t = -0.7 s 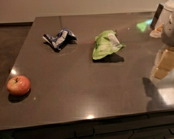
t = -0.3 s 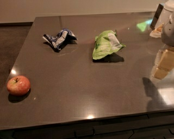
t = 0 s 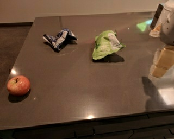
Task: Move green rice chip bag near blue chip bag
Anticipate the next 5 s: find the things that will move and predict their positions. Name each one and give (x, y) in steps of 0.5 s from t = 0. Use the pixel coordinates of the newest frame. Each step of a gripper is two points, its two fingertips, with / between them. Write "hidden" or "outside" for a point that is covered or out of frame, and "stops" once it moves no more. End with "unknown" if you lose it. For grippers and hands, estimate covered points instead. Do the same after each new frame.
green rice chip bag: (107, 45) (107, 45) (107, 45) (107, 45) (107, 45) (107, 45) (107, 45) (106, 45) (105, 45) (101, 44) (96, 43)
robot gripper: (153, 78)/(150, 34) (139, 68)/(147, 32) (127, 59)/(138, 31) (116, 52)/(129, 30) (109, 49)/(125, 30) (105, 48)/(123, 33) (102, 48)/(121, 36) (102, 47)/(114, 41) (103, 47)/(107, 45) (99, 44)/(103, 43) (94, 41)/(97, 40)

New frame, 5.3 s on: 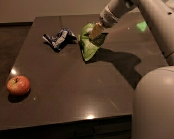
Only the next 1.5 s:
green rice chip bag: (92, 41) (87, 39) (84, 39) (83, 40)
robot gripper: (90, 39)/(94, 38) (86, 37)/(89, 36) (83, 37)/(86, 36) (82, 37)/(85, 36)

